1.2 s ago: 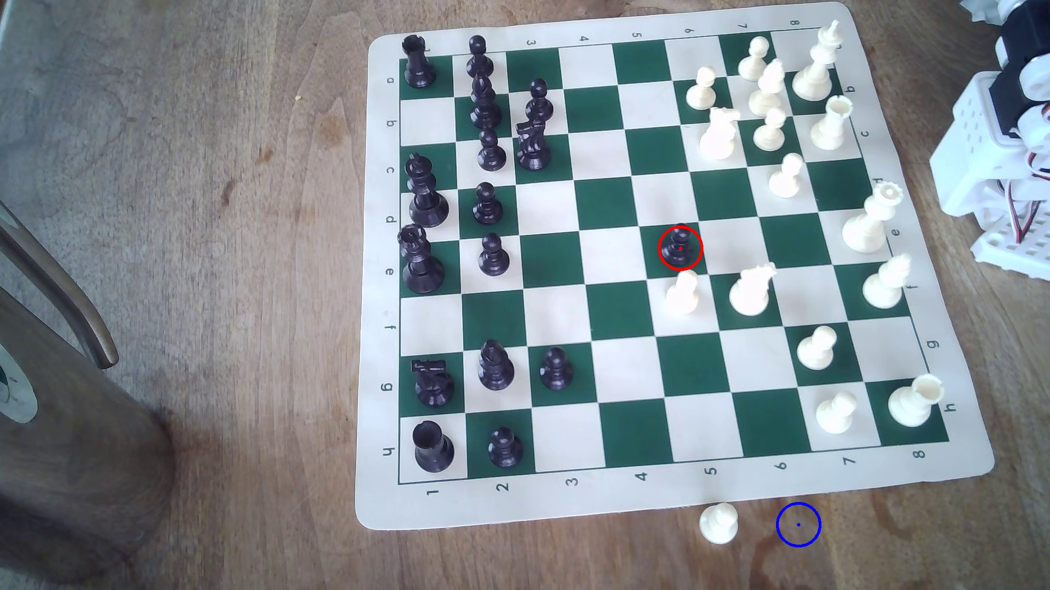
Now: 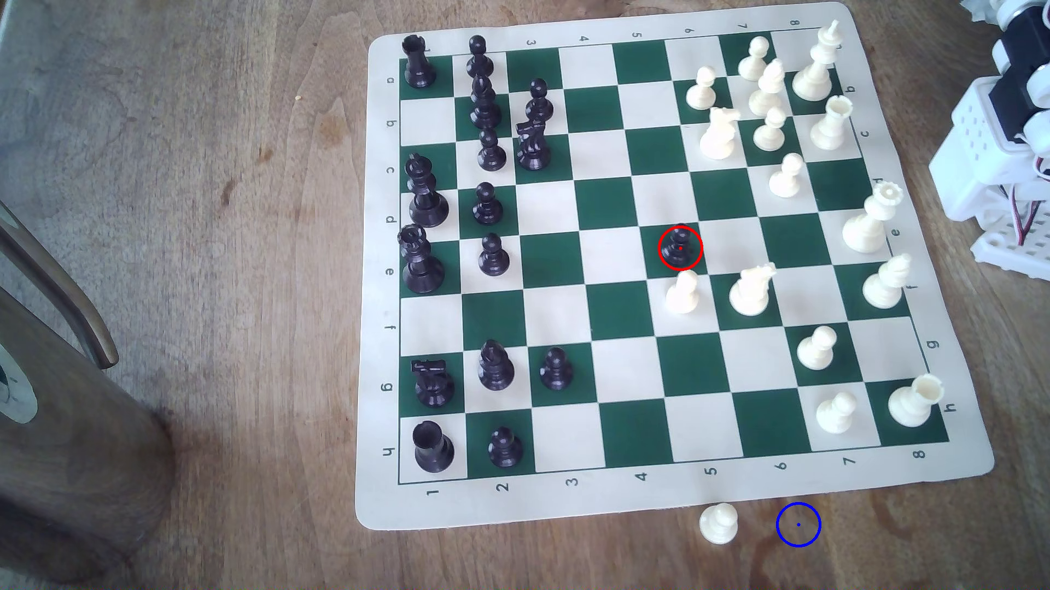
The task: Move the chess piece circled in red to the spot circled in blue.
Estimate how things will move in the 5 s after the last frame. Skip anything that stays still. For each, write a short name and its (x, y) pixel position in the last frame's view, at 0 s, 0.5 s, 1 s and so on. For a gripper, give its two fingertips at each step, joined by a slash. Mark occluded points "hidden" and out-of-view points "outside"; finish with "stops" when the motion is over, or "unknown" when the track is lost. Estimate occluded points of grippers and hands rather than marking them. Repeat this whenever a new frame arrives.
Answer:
black pawn: (679, 247) (679, 247) (679, 247) (679, 247) (679, 247) (679, 247) (679, 247) (679, 247) (675, 235) (725, 273) (809, 359)
gripper: outside outside (681, 40)/(683, 35) (697, 130)/(708, 112) (692, 219)/(699, 200) (672, 249)/(680, 227) (663, 245)/(671, 225) (676, 251)/(681, 235) (674, 248)/(676, 240) (688, 220)/(690, 212) (851, 467)/(844, 456)

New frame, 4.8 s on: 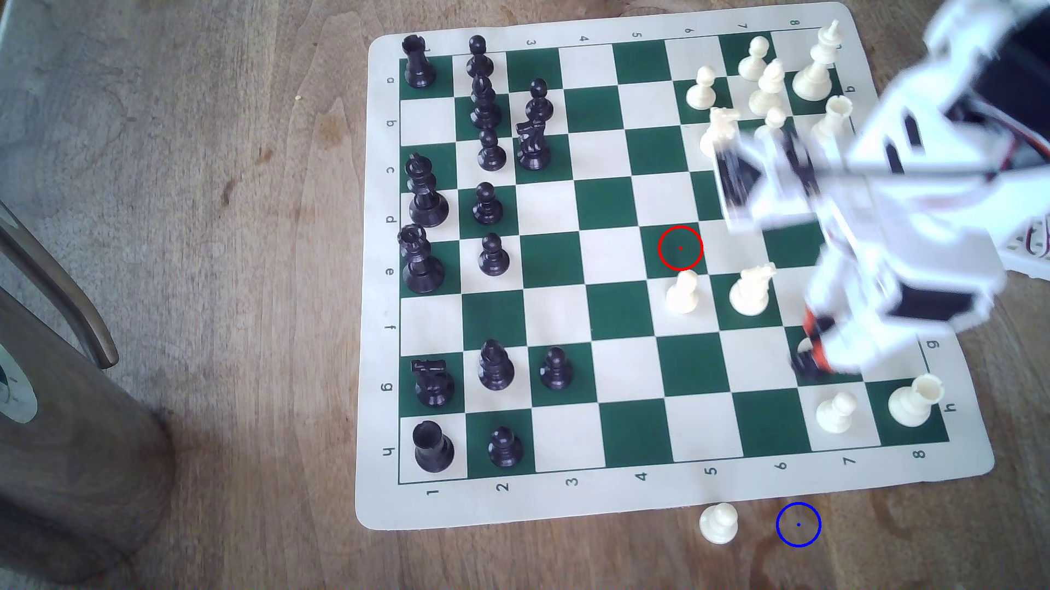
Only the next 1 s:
gripper: (827, 374)/(821, 363) (820, 537)/(812, 526) (834, 529)/(826, 519)

